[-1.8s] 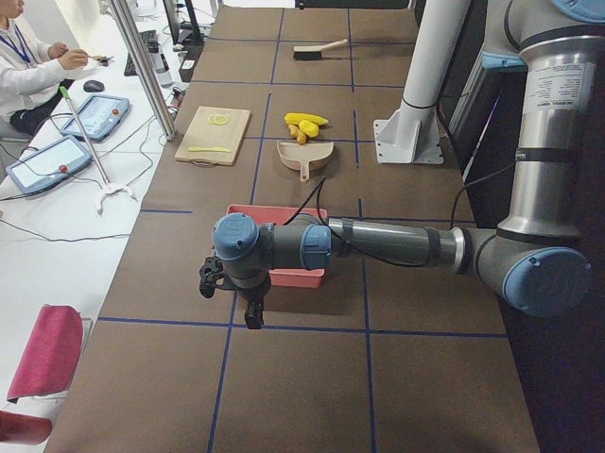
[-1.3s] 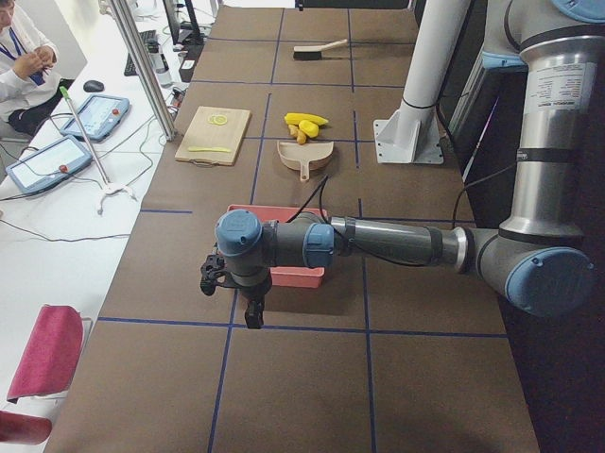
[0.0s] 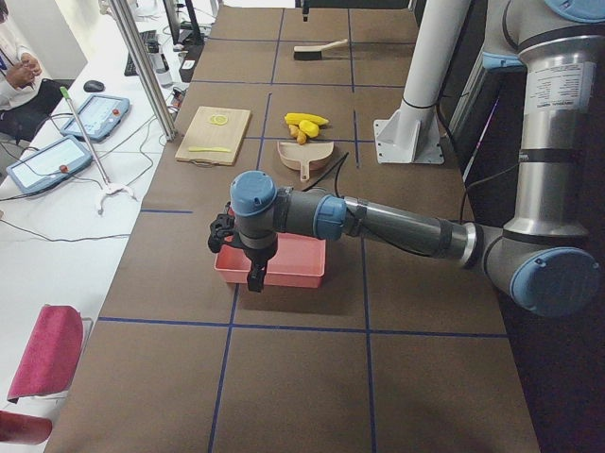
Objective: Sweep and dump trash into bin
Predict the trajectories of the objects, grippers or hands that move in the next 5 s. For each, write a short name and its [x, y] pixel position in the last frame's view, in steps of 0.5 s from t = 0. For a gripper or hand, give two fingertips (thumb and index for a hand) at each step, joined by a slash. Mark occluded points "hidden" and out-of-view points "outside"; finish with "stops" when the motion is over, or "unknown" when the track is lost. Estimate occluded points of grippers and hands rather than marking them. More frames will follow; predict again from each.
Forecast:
hand brush with black bristles: [316, 50] [316, 50] [316, 50] [316, 50] [316, 50] [316, 51] [313, 51] [307, 57] [304, 64] [306, 73] [307, 81]
human hand on the left: [29, 69]/[34, 75] [24, 69]/[30, 74] [19, 69]/[26, 74] [14, 65]/[20, 70] [9, 57]/[14, 61] [12, 56]/[17, 59] [12, 53]/[17, 59] [11, 52]/[17, 57] [11, 51]/[17, 57] outside outside
human hand on the right: [33, 61]/[37, 69] [23, 52]/[27, 60] [12, 43]/[17, 50] [7, 38]/[12, 45] [7, 37]/[12, 43] [12, 41]/[17, 47] [9, 43]/[14, 49] stops
robot's left gripper: [260, 287]/[269, 255] [267, 227]/[283, 203] [275, 170]/[296, 154] [285, 161]/[308, 149] [291, 159]/[313, 148] [289, 159]/[312, 151] [293, 158]/[317, 154] [293, 162]/[317, 161] [294, 166]/[317, 165] [294, 169]/[317, 168] [296, 174]/[317, 172]
robot's right gripper: [305, 21]/[304, 14] [312, 31]/[311, 26] [325, 39]/[324, 32] [335, 43]/[333, 36] [337, 48]/[335, 40] [338, 49]/[336, 45] [336, 49]/[335, 47] [330, 54]/[328, 52] [330, 63]/[328, 61] [331, 71]/[330, 69] [331, 78]/[329, 76]

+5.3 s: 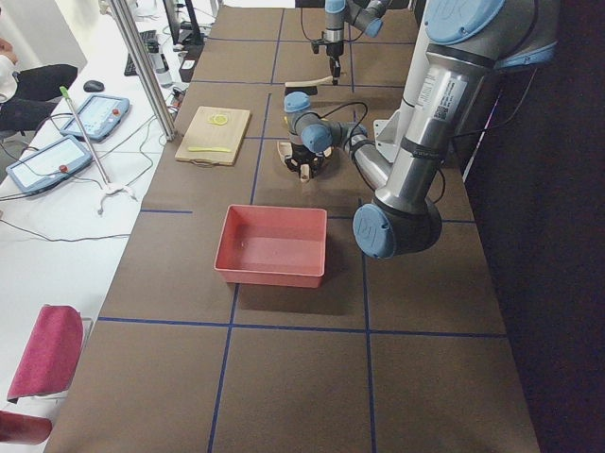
beige dustpan: [305, 157] [302, 156] [299, 154] [298, 153] [298, 152] [297, 151] [299, 147] [299, 144] [298, 142] [296, 140] [292, 137]
hand brush with black bristles: [308, 87] [310, 91] [312, 95] [315, 100] [319, 105] [319, 107] [320, 111] [318, 113] [317, 113] [312, 111] [305, 106]
robot's left gripper: [301, 176]/[314, 176] [299, 175]/[307, 174] [294, 175]/[302, 175] [294, 174]/[303, 174] [294, 173]/[303, 173] [292, 171]/[301, 171] [296, 168]/[304, 168] [295, 162]/[303, 162] [295, 161]/[303, 160] [294, 156]/[302, 156] [293, 154]/[301, 154]
robot's right gripper: [335, 83]/[334, 81] [336, 89]/[335, 86] [337, 91]/[336, 88] [343, 97]/[342, 95] [349, 101]/[348, 99] [348, 105]/[347, 102] [347, 109]/[346, 106] [345, 112]/[344, 110] [343, 113]/[342, 110] [340, 111]/[339, 109] [332, 105]/[332, 102]

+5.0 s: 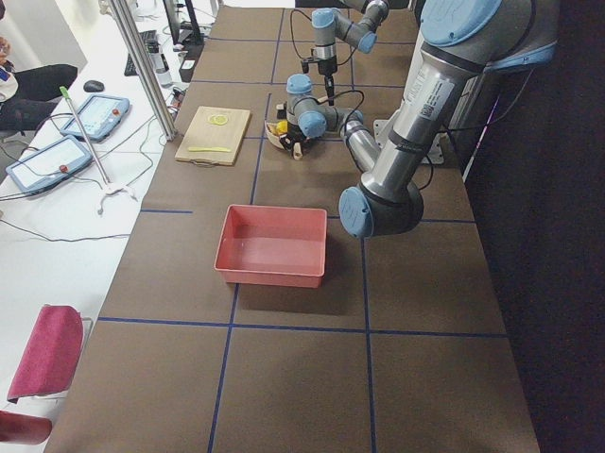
beige dustpan: [292, 137] [284, 134] [275, 131] [266, 128] [259, 154] [252, 182] [248, 207] [248, 226] [249, 242] [258, 247] [267, 242]
hand brush with black bristles: [304, 106] [298, 89] [292, 73] [285, 57] [287, 52] [290, 49] stops
yellow corn cob: [297, 126] [289, 123] [281, 120] [273, 116] [266, 141] [259, 169] [259, 195] [268, 218] [277, 236] [281, 232] [285, 229]
yellow oval toy food: hidden hidden hidden hidden hidden hidden hidden hidden [280, 250] [298, 242] [313, 236]
tan ginger root: [278, 131] [270, 129] [262, 126] [254, 124] [245, 149] [237, 177] [231, 201] [230, 216] [233, 232] [253, 247] [269, 259]
robot's left gripper: [293, 154]/[301, 153] [291, 153]/[298, 152] [288, 149]/[296, 149] [277, 150]/[285, 148] [261, 168]/[270, 165] [265, 213]/[275, 210] [258, 248]/[269, 247] [246, 274]/[258, 274] [235, 272]/[246, 276] [232, 254]/[243, 260] [229, 249]/[240, 254]
robot's right gripper: [332, 104]/[331, 102] [328, 100]/[327, 97] [317, 73]/[317, 72] [310, 59]/[312, 57] [313, 53]/[315, 50] stops

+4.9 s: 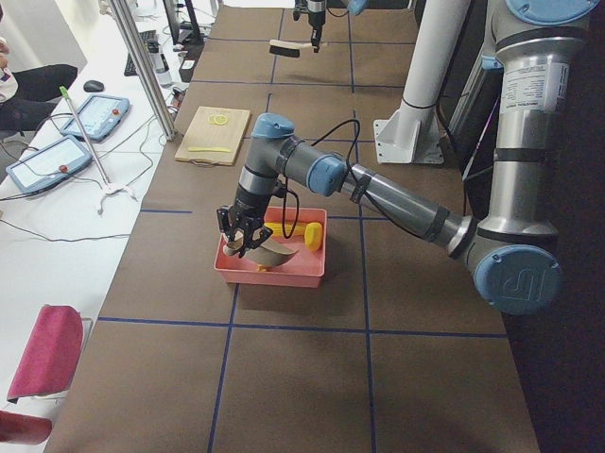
beige dustpan: [266, 250] [272, 209] [278, 168] [285, 147] [295, 150] [300, 151] [300, 152] stops
hand brush with black bristles: [292, 47] [292, 48] [293, 48] [293, 49] [294, 52] [294, 53] [294, 54] [296, 53] [298, 53] [300, 53] [306, 52]
robot's left gripper: [230, 251]/[241, 257] [235, 225]/[246, 229] [252, 177]/[263, 179] [284, 170]/[293, 170] [294, 169]/[302, 168] [298, 168]/[306, 167] [296, 169]/[305, 169] [295, 170]/[306, 169] [279, 163]/[303, 162] [249, 184]/[276, 181] [234, 213]/[262, 206]
robot's right gripper: [316, 52]/[317, 49] [316, 52]/[317, 49] [316, 52]/[317, 49] [316, 53]/[317, 50] [317, 56]/[318, 53] [317, 57]/[318, 54] [317, 57]/[318, 54] [317, 57]/[318, 54] [318, 57]/[318, 54] [323, 54]/[324, 51] [332, 51]/[332, 48]

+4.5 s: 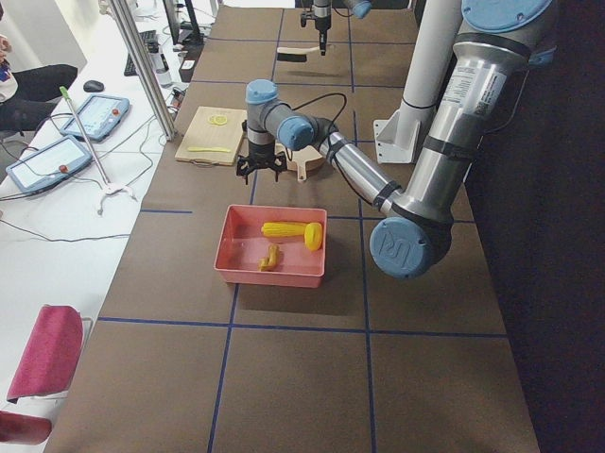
hand brush with black bristles: [300, 53] [306, 52] [312, 50] stops
robot's left gripper: [249, 182]/[276, 180] [234, 213]/[263, 205] [232, 219]/[261, 210] [232, 221]/[261, 211] [234, 219]/[262, 209] [234, 221]/[262, 210] [222, 253]/[249, 237] [235, 293]/[247, 262] [253, 311]/[261, 278] [261, 322]/[270, 289] [273, 325]/[281, 292]
robot's right gripper: [323, 55]/[323, 52] [332, 51]/[332, 48] [335, 49]/[335, 47] [335, 50]/[335, 47] [334, 51]/[334, 46] [329, 41]/[330, 34] [315, 31]/[317, 24] [305, 13]/[305, 5] [301, 5]/outside stops

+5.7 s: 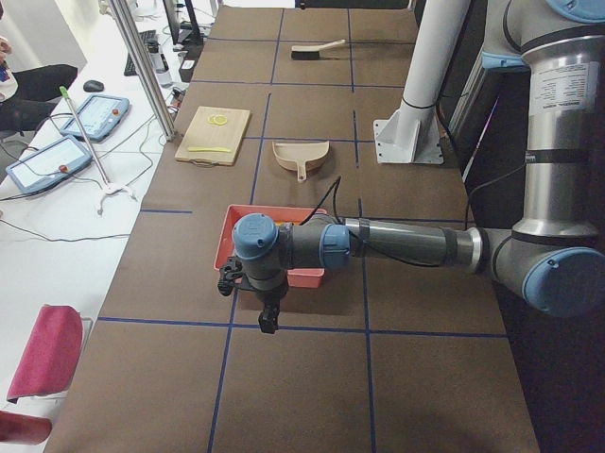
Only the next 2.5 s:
human hand on the right: [6, 44]/[11, 51] [15, 53]/[22, 60] [25, 60]/[32, 68] [32, 58]/[38, 66] [38, 57]/[43, 65] [45, 55]/[48, 63]

